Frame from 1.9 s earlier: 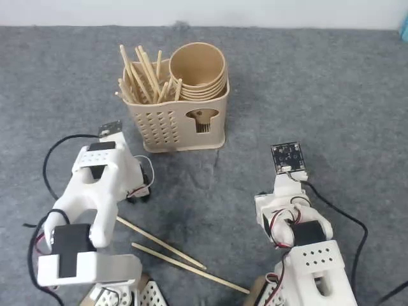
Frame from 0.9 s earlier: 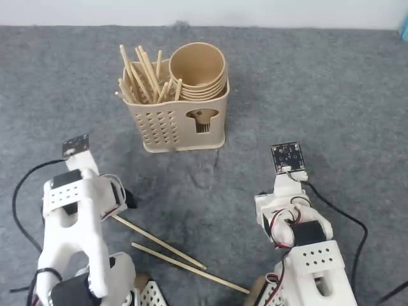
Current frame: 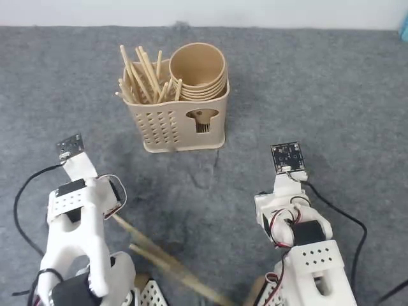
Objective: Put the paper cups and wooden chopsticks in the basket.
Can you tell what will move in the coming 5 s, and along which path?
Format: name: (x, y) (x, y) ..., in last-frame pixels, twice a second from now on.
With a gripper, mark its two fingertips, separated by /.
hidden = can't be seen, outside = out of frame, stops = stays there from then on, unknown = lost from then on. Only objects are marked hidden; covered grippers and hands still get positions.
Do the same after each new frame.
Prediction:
wooden chopstick: (146, 241) (131, 240) (99, 191) (95, 130) (90, 68) (105, 54) (130, 85) (140, 103) stops
left gripper: (104, 212)/(112, 208) (102, 203)/(106, 200) (75, 156)/(80, 154) (55, 91)/(62, 90) (35, 26)/(44, 26) (56, 0)/(67, 0) (68, 0)/(113, 0) (31, 56)/(66, 52) (0, 112)/(0, 104) outside outside
right gripper: (261, 194)/(265, 193) (261, 194)/(265, 193) (261, 194)/(265, 193) (260, 193)/(265, 191) (260, 191)/(264, 189) (259, 190)/(264, 188) (259, 190)/(264, 188) (260, 192)/(264, 190) (240, 205)/(244, 202) (189, 239)/(193, 234) (157, 266)/(162, 258)

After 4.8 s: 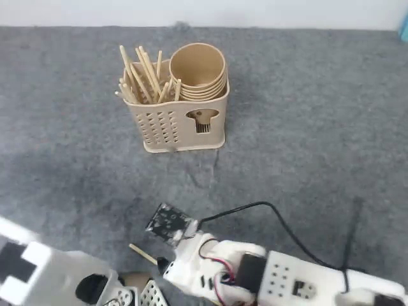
wooden chopstick: (183, 280) (183, 280) (183, 280) (183, 279) (178, 253) (173, 158) (209, 49) (178, 12) (169, 47) (159, 67) (149, 86)
left gripper: outside outside outside outside outside outside (0, 57)/(5, 42) (1, 64)/(29, 51) (12, 108)/(47, 91) (47, 127)/(81, 115) (82, 147)/(115, 138)
right gripper: (158, 264)/(161, 258) (156, 269)/(163, 258) (157, 270)/(163, 260) (159, 267)/(163, 263) (157, 240)/(160, 235) (162, 155)/(169, 147) (197, 55)/(210, 50) (178, 3)/(189, 2) (175, 16)/(185, 14) (168, 32)/(186, 26) (160, 47)/(186, 38)

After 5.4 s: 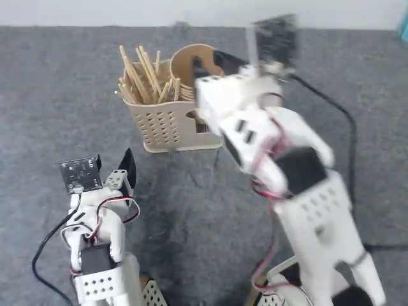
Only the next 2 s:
left gripper: (98, 154)/(129, 148) (108, 152)/(112, 152) (124, 165)/(129, 165) (125, 176)/(130, 176) (126, 187)/(131, 187)
right gripper: (196, 57)/(215, 52) (300, 108)/(305, 106) (296, 175)/(301, 173) (296, 190)/(301, 188) (296, 205)/(301, 204)

